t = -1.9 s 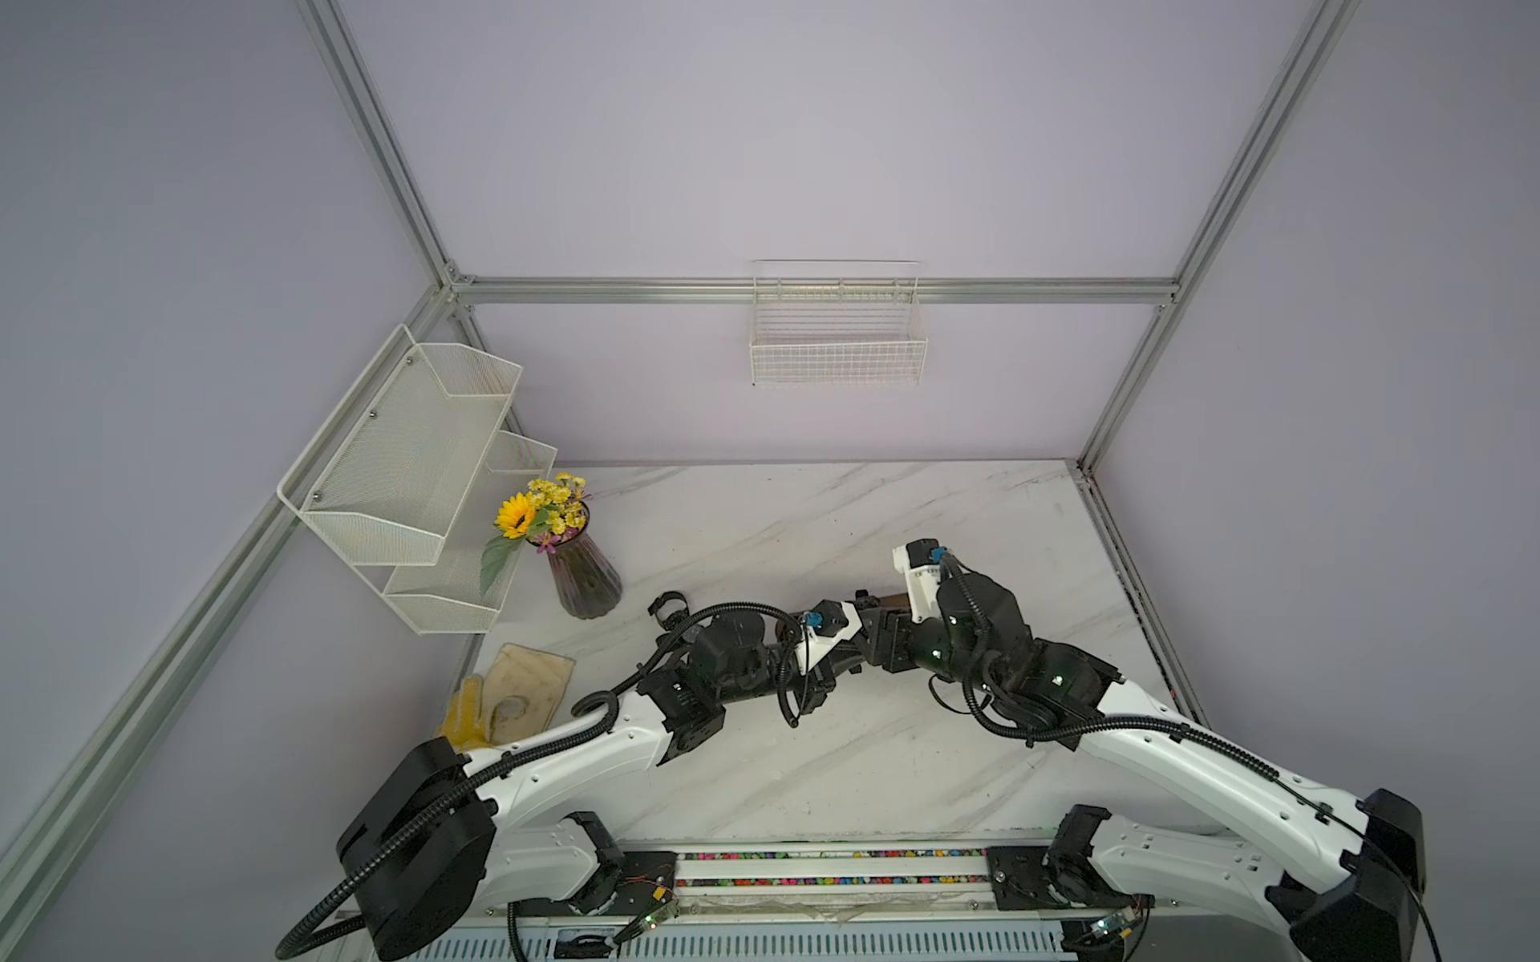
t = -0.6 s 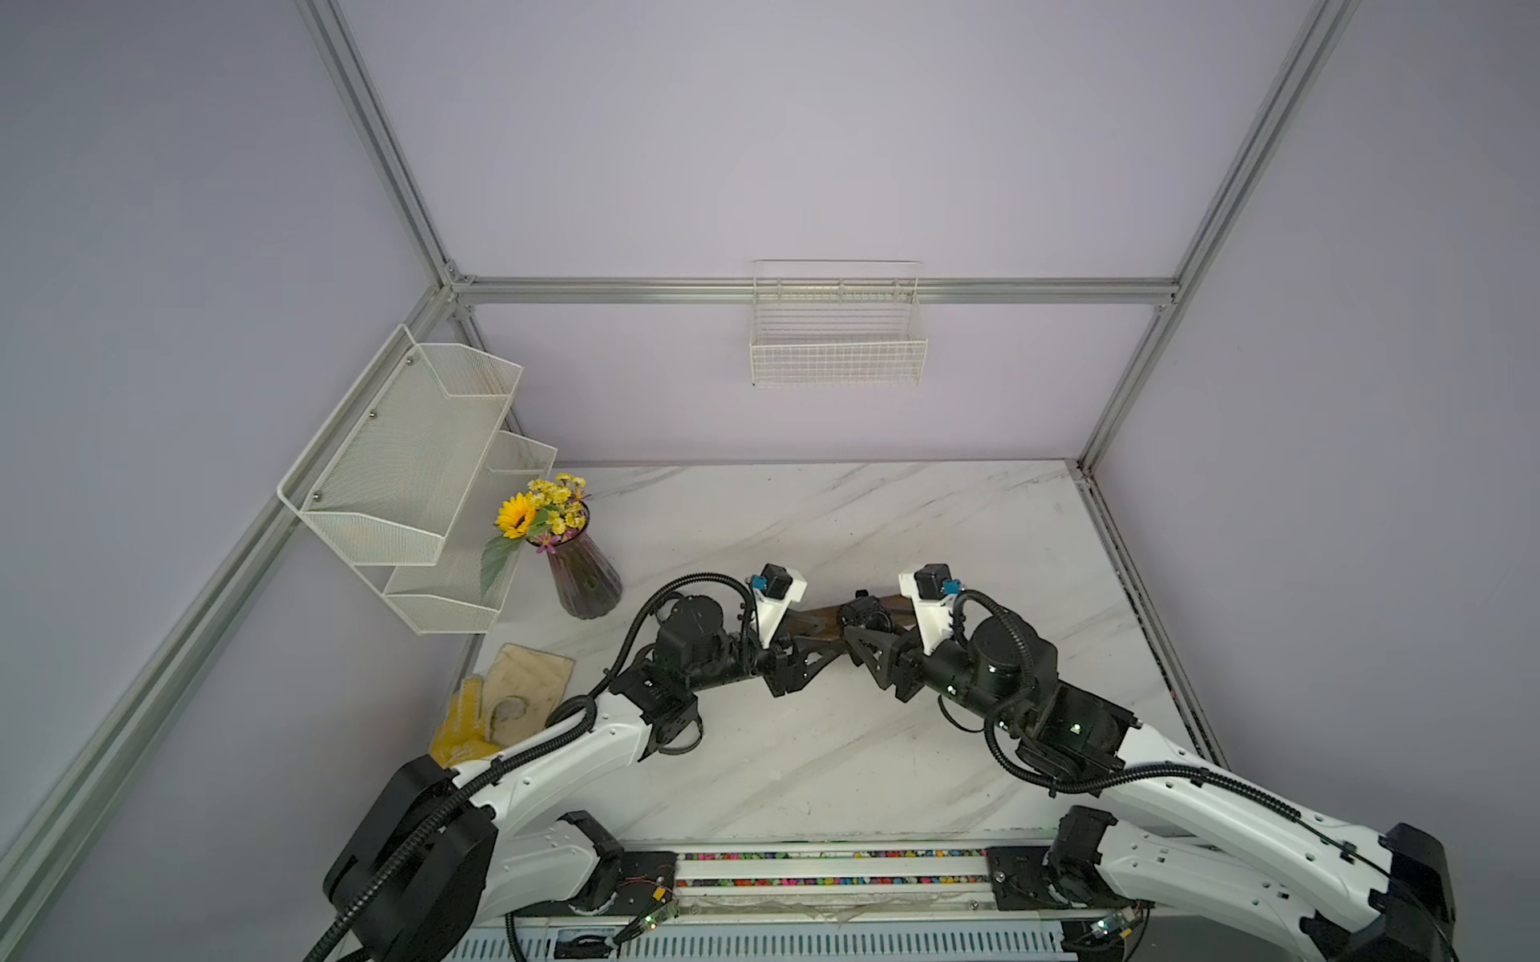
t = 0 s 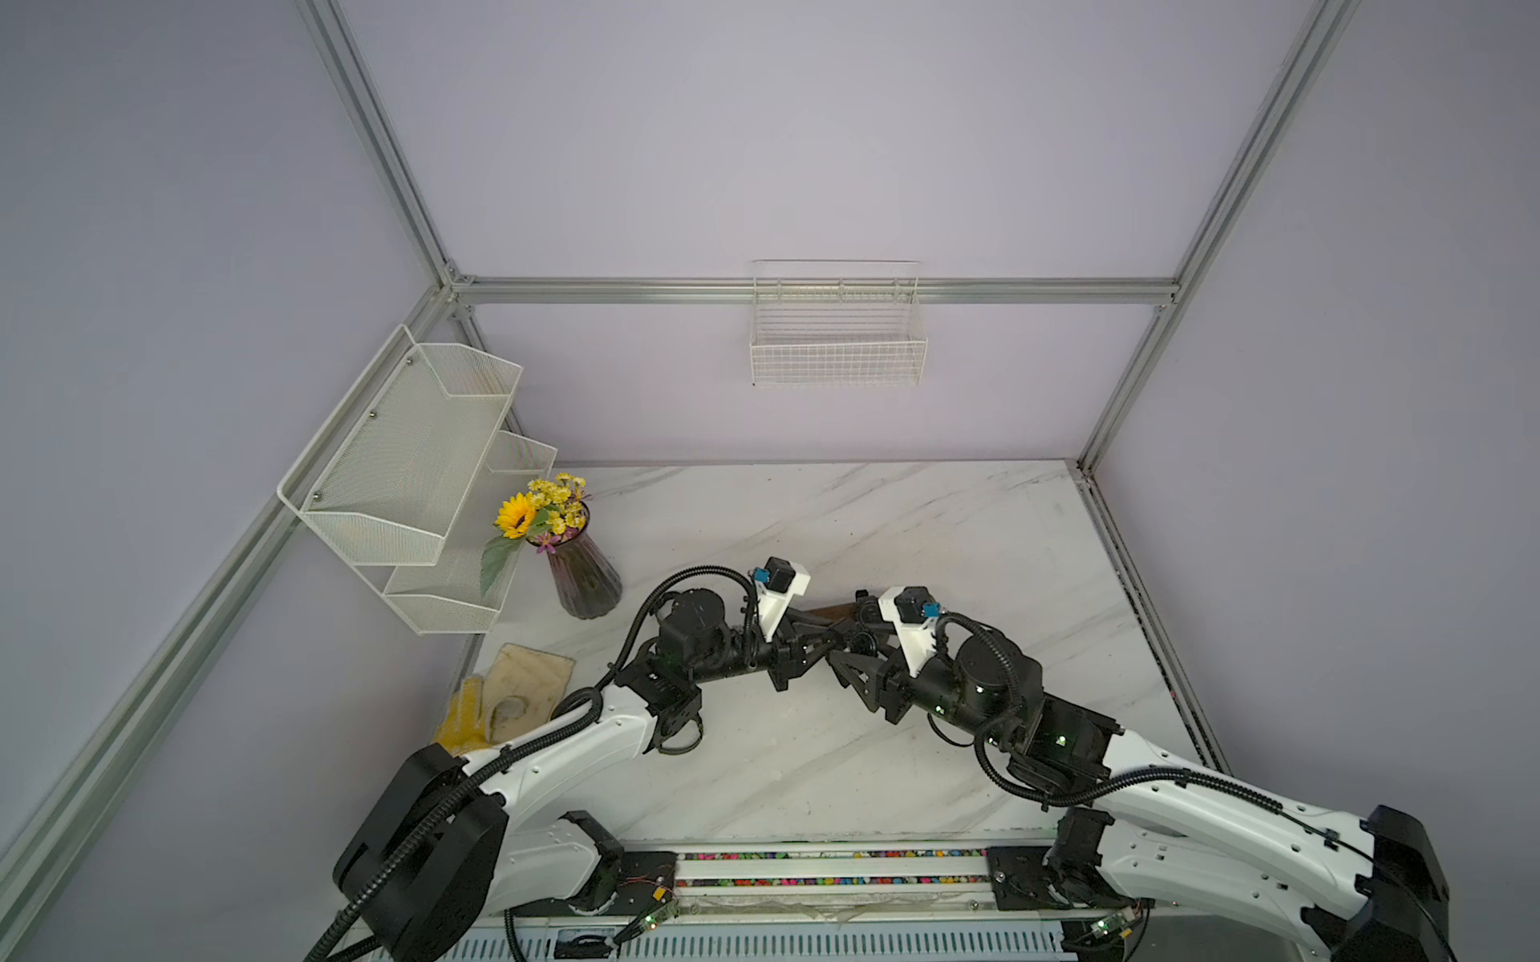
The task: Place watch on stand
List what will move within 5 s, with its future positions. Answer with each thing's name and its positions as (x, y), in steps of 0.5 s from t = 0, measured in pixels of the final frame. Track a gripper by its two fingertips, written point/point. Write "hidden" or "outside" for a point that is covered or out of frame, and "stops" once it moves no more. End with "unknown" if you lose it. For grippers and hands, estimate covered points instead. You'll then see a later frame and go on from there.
chunky black watch: (845, 637) (843, 639) (818, 633) (787, 584) (789, 592) (794, 590) (799, 588) (806, 587) (815, 589) (828, 591) (841, 600)
robot's left gripper: (838, 628)/(844, 637) (837, 623)/(838, 624) (808, 608)/(809, 609) (768, 570)/(770, 570) (772, 579)/(774, 579) (789, 574)/(791, 574) (788, 575)/(790, 575) (795, 582)/(796, 582) (805, 592)/(806, 592) (806, 598)/(832, 601) (798, 610)/(844, 657)
robot's right gripper: (831, 657)/(855, 633) (824, 664)/(861, 626) (865, 660)/(905, 621) (848, 621)/(883, 618) (830, 594)/(861, 609) (828, 624)/(867, 605) (826, 634)/(853, 617) (806, 620)/(825, 613) (825, 605)/(828, 604) (853, 592)/(855, 592) (886, 565)/(888, 564)

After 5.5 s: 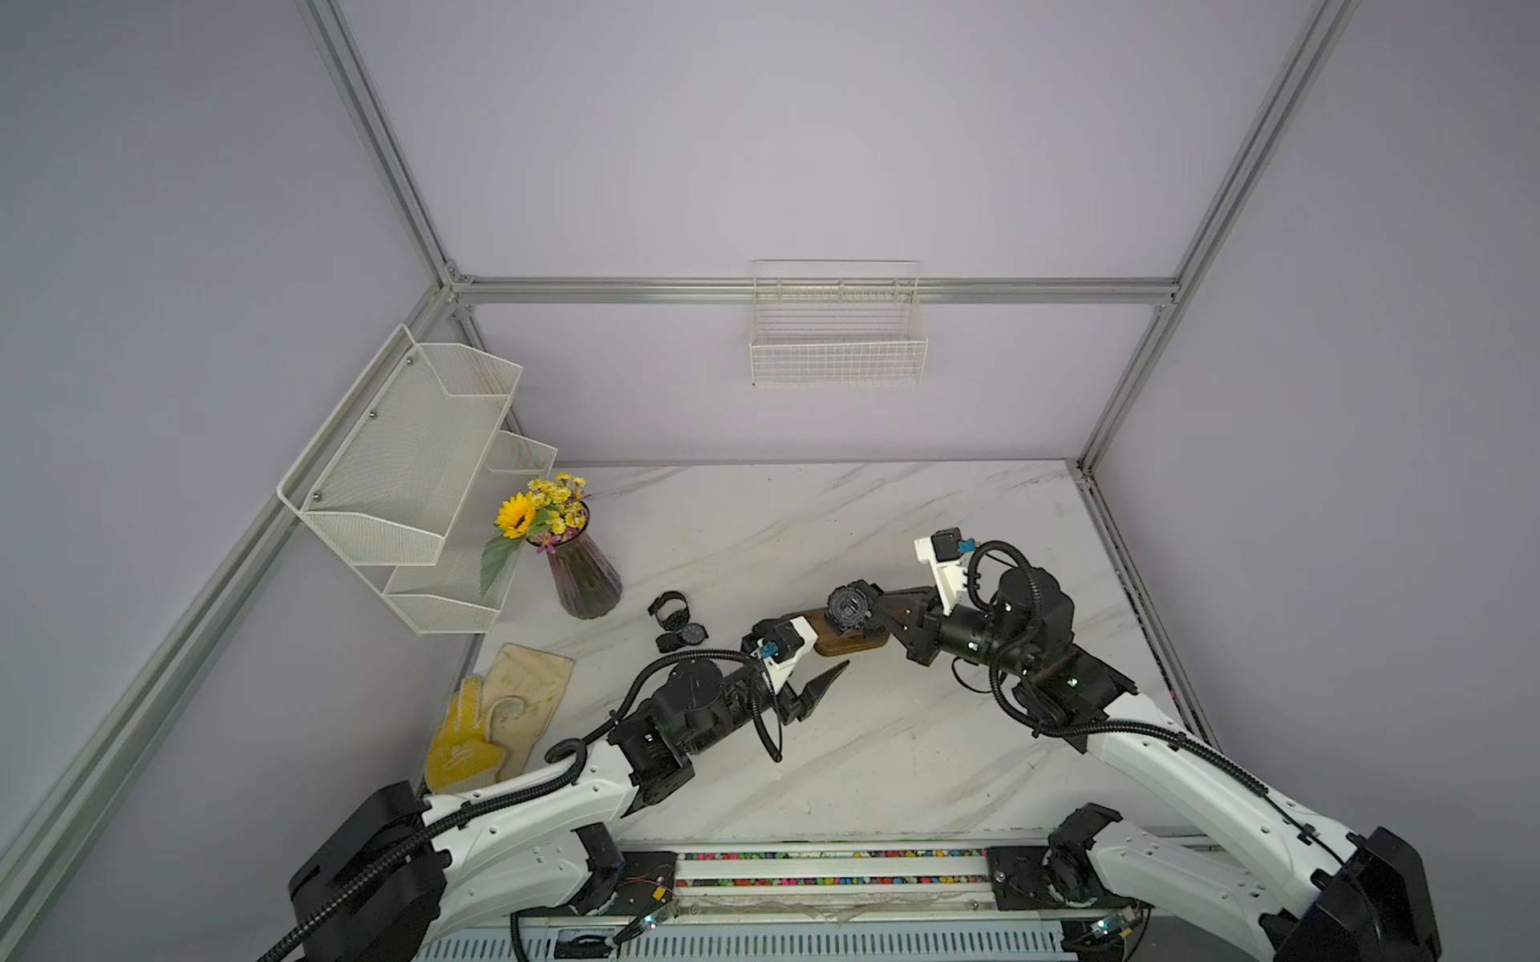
chunky black watch: (854, 608) (849, 620) (845, 633) (852, 637) (845, 628) (833, 608) (843, 606) (848, 607) (885, 594) (927, 597) (941, 599)
robot's left gripper: (815, 619)/(847, 662) (829, 616)/(853, 650) (834, 646)/(848, 676) (849, 671)/(852, 679) (845, 655)/(846, 657) (841, 637)/(843, 639) (851, 638)/(853, 641) (856, 645)/(857, 647) (829, 610)/(860, 657) (781, 602)/(823, 649) (758, 599)/(809, 648)
robot's right gripper: (866, 603)/(868, 601) (859, 614)/(861, 613) (852, 622)/(853, 621) (849, 631)/(850, 630) (857, 616)/(873, 604) (865, 607)/(895, 594) (826, 631)/(860, 616) (829, 624)/(852, 614) (856, 604)/(881, 599) (912, 596)/(940, 597) (926, 597)/(954, 598)

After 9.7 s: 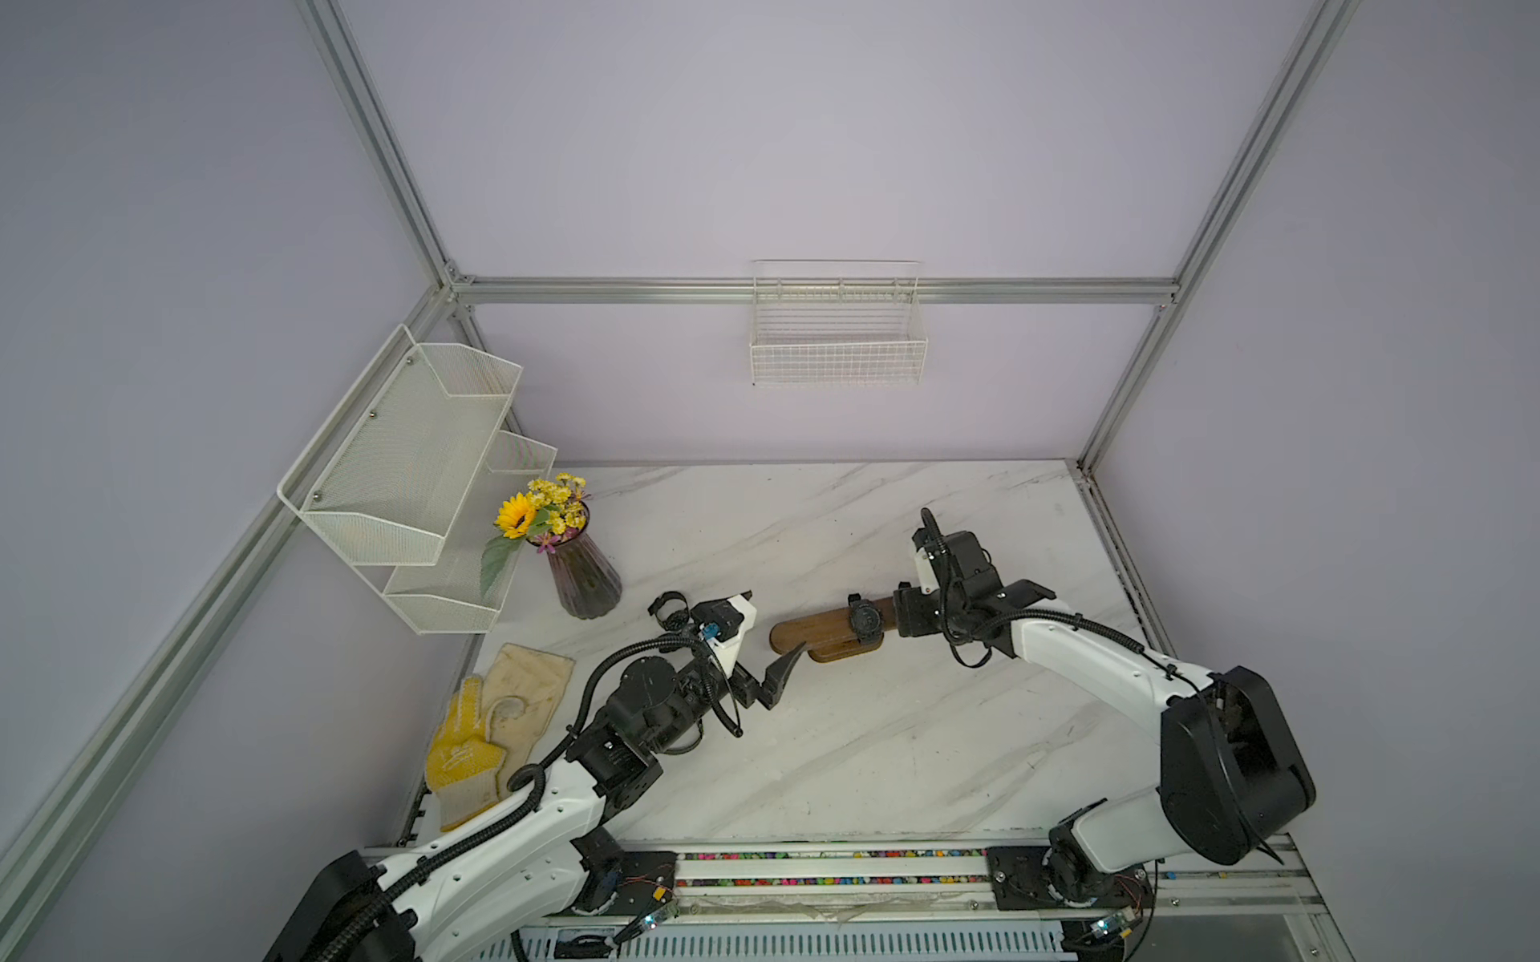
robot's left gripper: (752, 595)/(803, 643) (752, 596)/(803, 642) (752, 596)/(803, 642) (750, 595)/(802, 641) (743, 603)/(796, 643) (671, 609)/(735, 611) (651, 683)/(707, 672) (643, 750)/(680, 733) (649, 750)/(670, 740) (656, 744)/(665, 740) (673, 719)/(678, 718)
robot's right gripper: (891, 610)/(926, 605) (884, 616)/(914, 608) (878, 621)/(910, 611) (887, 610)/(921, 602) (889, 605)/(924, 600) (911, 581)/(949, 577) (911, 587)/(949, 584) (907, 590)/(944, 587) stops

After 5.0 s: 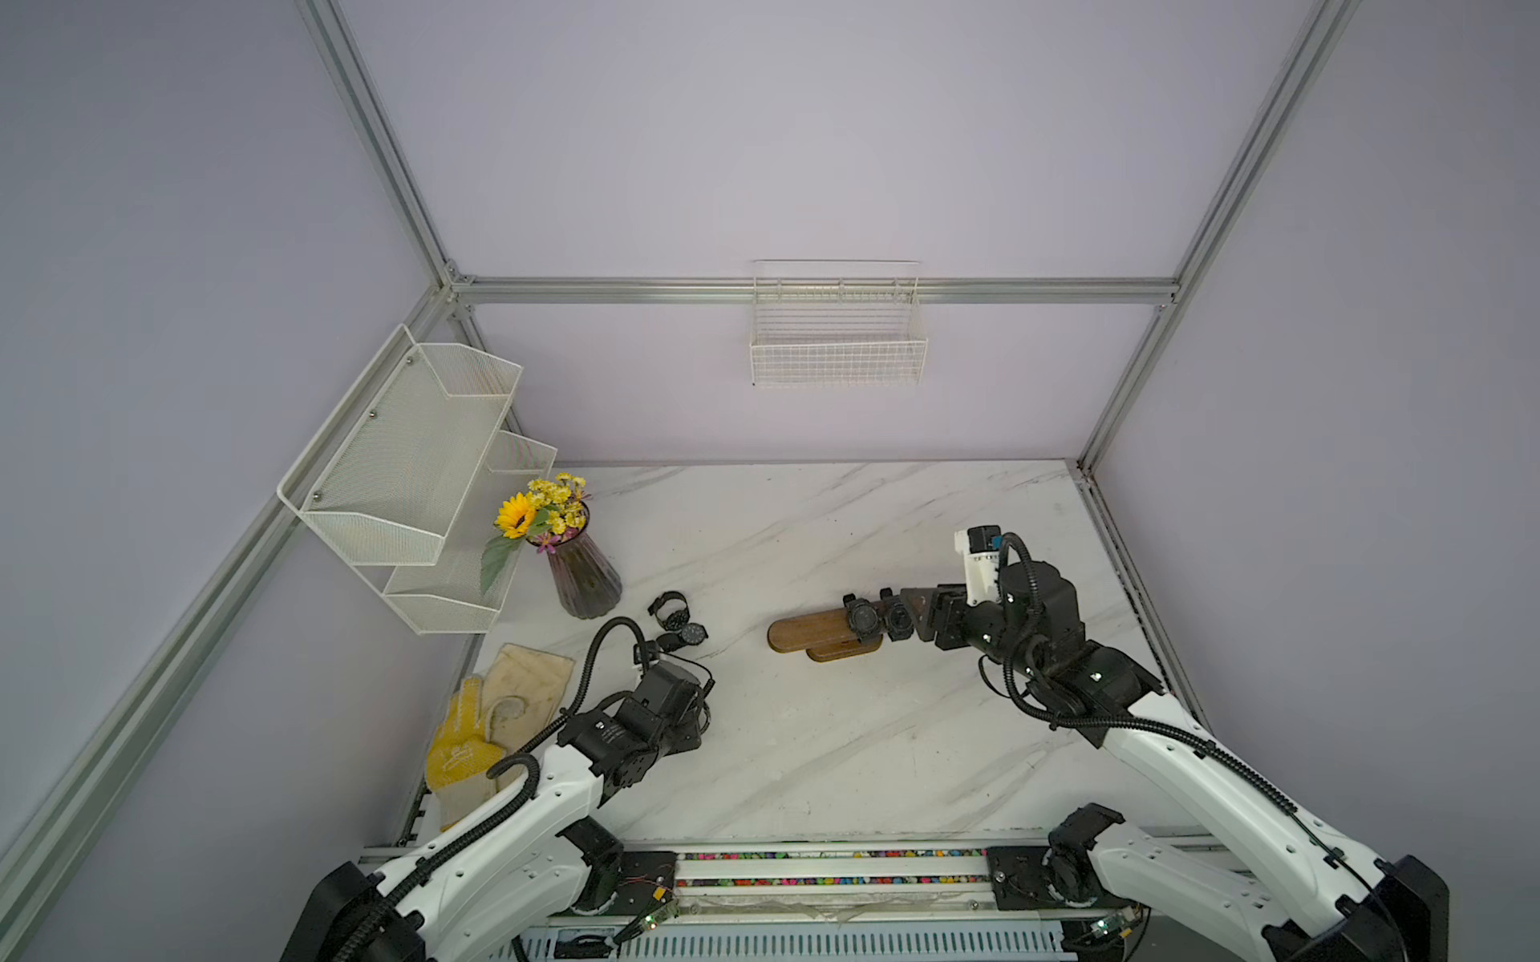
slim black watch: (693, 714) (760, 635) (778, 628) (796, 624) (819, 630) (841, 636) stops
robot's left gripper: (673, 719)/(678, 718) (746, 637)/(751, 637) (775, 630)/(780, 631) (778, 623)/(791, 626) (744, 621)/(791, 646) (790, 640)/(819, 675) (824, 653)/(848, 688) (834, 629)/(865, 658) stops
robot's right gripper: (900, 595)/(933, 591) (794, 659)/(825, 646) (787, 642)/(812, 634) (803, 631)/(809, 629) (872, 581)/(875, 580) (856, 611)/(858, 609) stops

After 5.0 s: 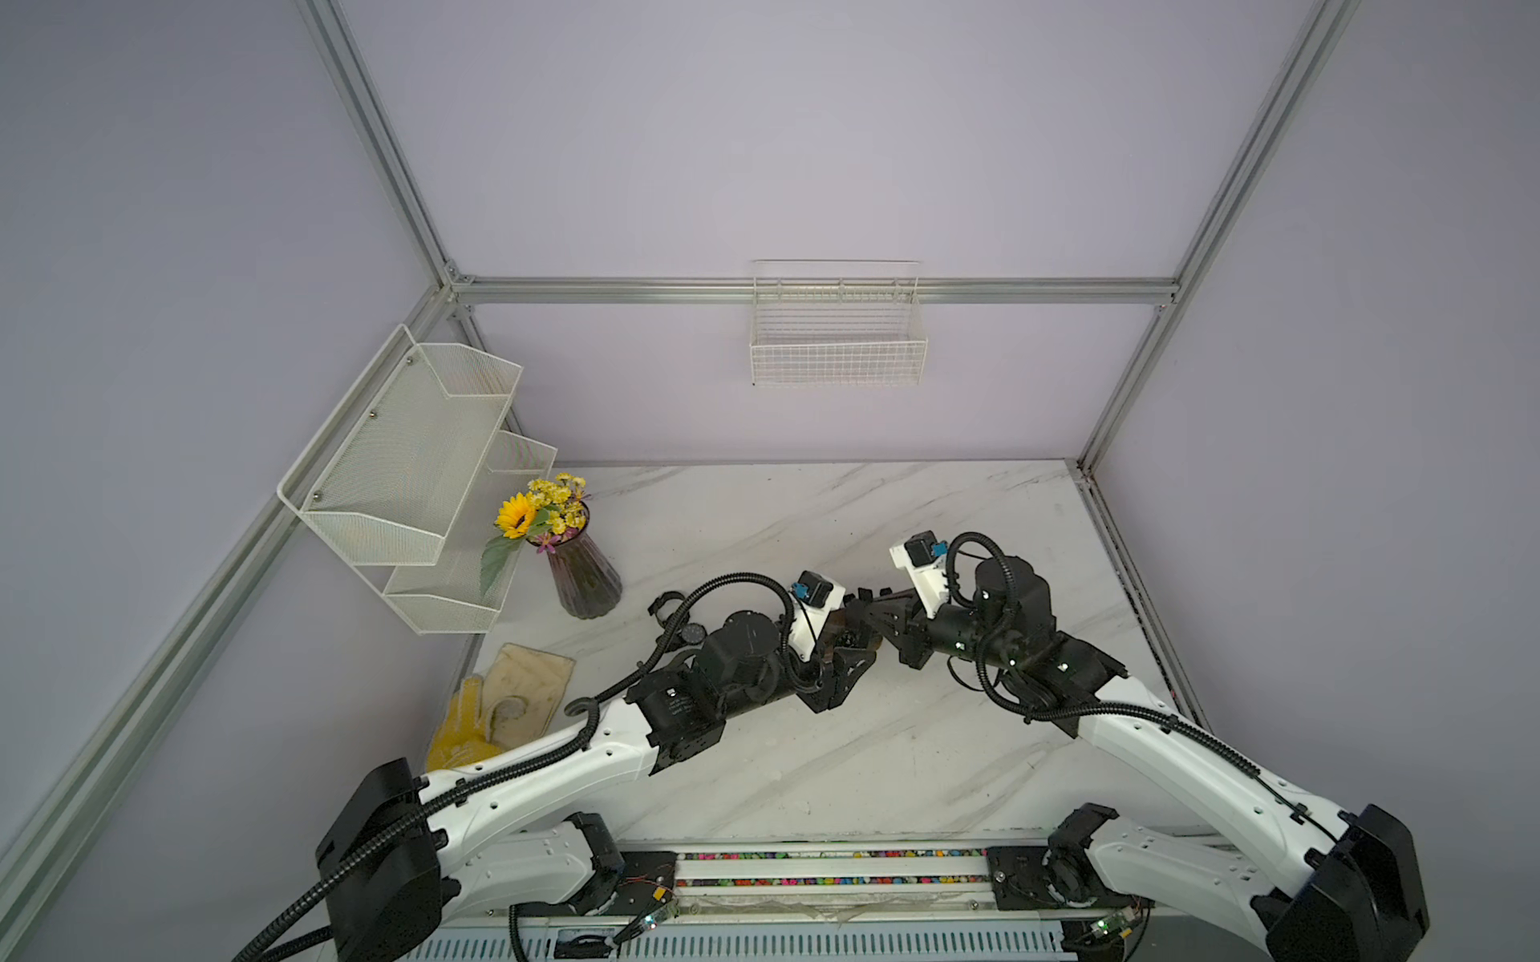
slim black watch: (849, 635) (849, 635) (849, 634) (845, 633) (842, 633) (840, 635) (840, 635) (830, 637) (790, 639) (756, 637) (768, 635)
robot's left gripper: (845, 633)/(875, 657) (848, 639)/(868, 655) (846, 638)/(866, 653) (837, 637)/(869, 660) (838, 639)/(869, 660) (840, 640)/(866, 657) (842, 644)/(863, 658) (832, 639)/(853, 652) (746, 637)/(769, 640) stops
robot's right gripper: (858, 612)/(860, 609) (858, 611)/(860, 609) (859, 609)/(861, 607) (858, 611)/(860, 609) (851, 615)/(854, 613) (850, 618)/(853, 615) (851, 616)/(853, 614) (846, 623)/(860, 610) (855, 625)/(880, 602) (865, 626)/(892, 604) (865, 628)/(893, 606)

